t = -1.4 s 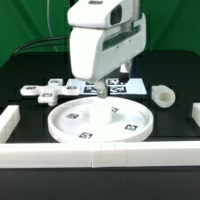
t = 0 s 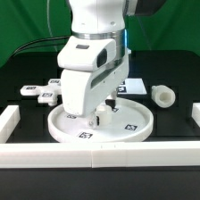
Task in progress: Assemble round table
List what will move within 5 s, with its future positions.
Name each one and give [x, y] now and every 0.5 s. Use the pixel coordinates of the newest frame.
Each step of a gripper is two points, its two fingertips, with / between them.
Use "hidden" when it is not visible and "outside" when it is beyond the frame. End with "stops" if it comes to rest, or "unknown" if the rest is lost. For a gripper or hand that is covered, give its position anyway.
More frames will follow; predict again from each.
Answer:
white round tabletop: [101, 121] [102, 120] [105, 121] [124, 123] [141, 125] [148, 126] stops
gripper: [95, 124]/[109, 109] [97, 122]/[106, 112] [100, 121]/[109, 111] [121, 128]/[128, 117] [138, 127]/[145, 117] [143, 127]/[150, 117] [135, 116]/[149, 102] [140, 83]/[161, 75] [150, 86]/[172, 78] [155, 82]/[186, 79] [153, 83]/[183, 80]

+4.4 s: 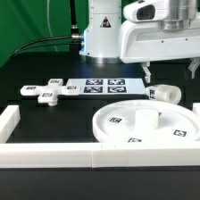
white cylindrical table leg: [164, 94] [164, 94] [164, 94] [164, 94] [164, 94] [164, 94] [163, 94] [163, 91] [163, 86] [163, 81] [163, 71]
gripper: [153, 82]/[183, 78] [153, 82]/[184, 79] [152, 83]/[181, 79] [151, 84]/[180, 81] [150, 91]/[178, 87] [152, 97]/[179, 93] [155, 97]/[177, 94] [157, 95]/[174, 92] [155, 71]/[174, 67] [155, 81]/[174, 77] [154, 72]/[175, 68]

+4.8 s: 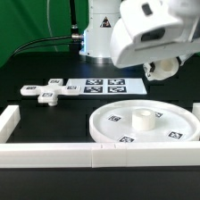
white cylindrical table leg: [162, 68] [165, 75] [162, 67] [157, 73] [153, 78] [152, 81] [151, 85] [150, 86] [149, 87] [149, 90] [150, 93]
gripper: [152, 70]/[173, 65] [155, 75]/[176, 71] [150, 62]/[173, 58] [148, 65]/[171, 63] [141, 67]/[164, 65] [140, 70]/[162, 68] [140, 71]/[162, 70] [141, 76]/[162, 75] [138, 76]/[159, 74] [139, 79]/[160, 78] [139, 84]/[160, 83]

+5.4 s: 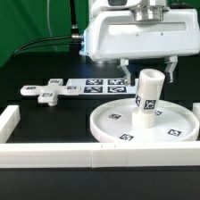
white cylindrical table leg: [150, 94] [150, 94] [150, 94] [150, 94] [150, 94] [149, 94] [148, 94] [148, 93] [147, 92] stops
gripper: [135, 85]/[162, 83] [129, 81]/[163, 79] [128, 77]/[162, 75] [131, 84]/[164, 79] [131, 85]/[163, 77] [125, 87]/[158, 78] [130, 87]/[163, 79] [136, 86]/[157, 81] [136, 83]/[160, 82] [138, 79]/[159, 83] [141, 78]/[157, 84]

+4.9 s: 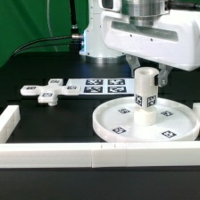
white cylindrical table leg: [146, 92] [147, 91] [150, 91] [146, 91] [146, 91] [147, 91] stops
gripper: [140, 78]/[158, 84] [146, 77]/[154, 83] [156, 76]/[157, 84] [151, 74]/[163, 84] [144, 76]/[169, 82] [137, 78]/[171, 79] [138, 81]/[174, 76] [138, 83]/[171, 75] [143, 84]/[167, 74] [147, 87]/[158, 75] [148, 88]/[151, 77]

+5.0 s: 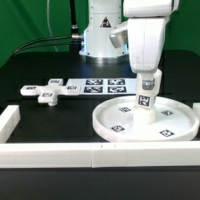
gripper: [148, 88]/[151, 77] [148, 87]/[151, 79] [143, 86]/[154, 79] [139, 86]/[157, 80] [135, 83]/[157, 81] [134, 82]/[156, 83] [136, 81]/[155, 84] [145, 80]/[152, 86] [147, 79]/[150, 87] [146, 80]/[158, 90] [140, 81]/[164, 88]

